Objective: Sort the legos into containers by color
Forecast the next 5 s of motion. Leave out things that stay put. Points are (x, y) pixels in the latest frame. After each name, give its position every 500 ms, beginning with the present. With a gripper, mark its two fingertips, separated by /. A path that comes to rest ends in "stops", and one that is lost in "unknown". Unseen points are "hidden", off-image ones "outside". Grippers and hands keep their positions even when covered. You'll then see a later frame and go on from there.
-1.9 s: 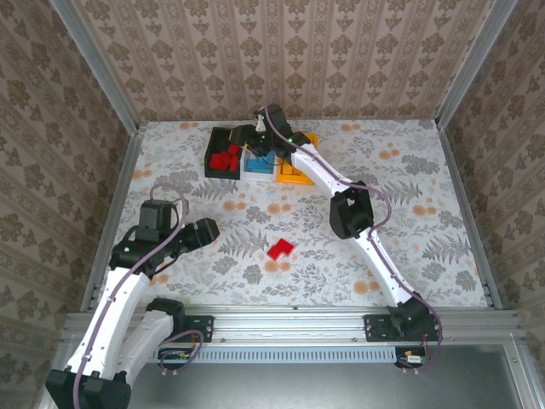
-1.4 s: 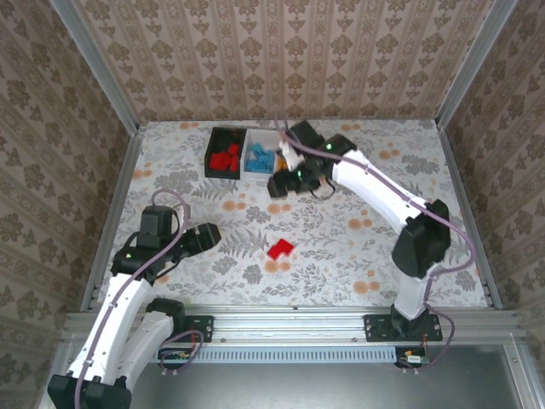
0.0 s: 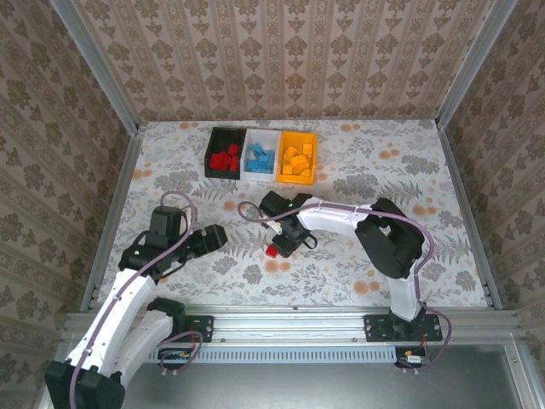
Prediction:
red lego brick: hidden hidden (290, 184) (264, 172) (237, 159) (221, 152) stops
robot's left gripper: (203, 244)/(224, 235) (203, 243)/(224, 235) (206, 241)/(227, 232) (204, 240)/(225, 231) (203, 241)/(224, 231) (204, 241)/(224, 232) (213, 242)/(235, 236) (232, 245)/(259, 248) (250, 242)/(277, 252) (260, 246)/(284, 258) (265, 247)/(284, 257)
robot's right gripper: (285, 250)/(294, 240) (299, 238)/(306, 233) (285, 183)/(291, 186) (241, 135)/(246, 139) (232, 130)/(241, 139) (232, 129)/(241, 138) (246, 137)/(261, 142) (295, 195)/(314, 197) (317, 234)/(336, 234) (321, 244)/(340, 245) (321, 244)/(340, 246)

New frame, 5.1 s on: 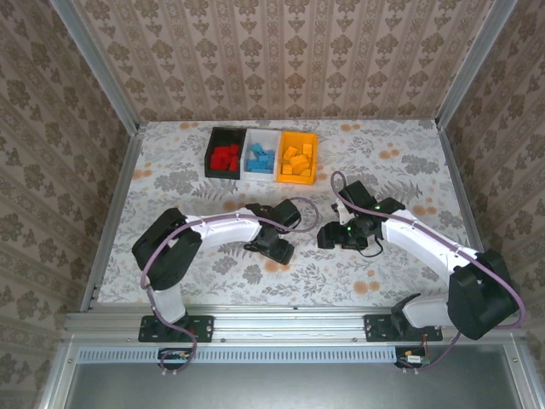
robot's left gripper: (265, 249)/(283, 258) (267, 249)/(279, 255) (269, 250)/(277, 254) (270, 249)/(279, 252) (271, 227)/(279, 228) (244, 187)/(251, 185) (223, 132)/(232, 131) (221, 150)/(229, 150) (216, 150)/(231, 151) (210, 141)/(228, 142) (187, 143)/(214, 140)
robot's right gripper: (321, 244)/(340, 246) (322, 245)/(340, 246) (322, 244)/(340, 246) (321, 244)/(340, 245) (320, 242)/(339, 243) (316, 233)/(334, 234) (315, 231)/(333, 233) (315, 229)/(333, 230) (313, 227)/(331, 228) (312, 223)/(330, 224) (313, 212)/(333, 212)

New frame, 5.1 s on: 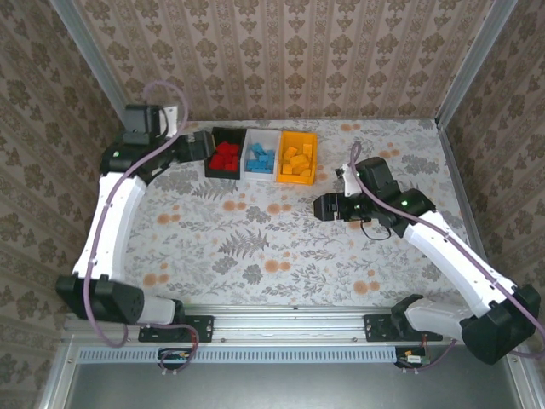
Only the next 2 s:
robot's left gripper: (178, 147)/(209, 143) (151, 169)/(184, 162) (149, 190)/(182, 184) (157, 194)/(188, 192) (167, 197)/(196, 197)
robot's right gripper: (315, 208)/(336, 207) (351, 174)/(381, 169) (375, 184)/(403, 184) (366, 187)/(393, 187) (365, 192)/(391, 192)

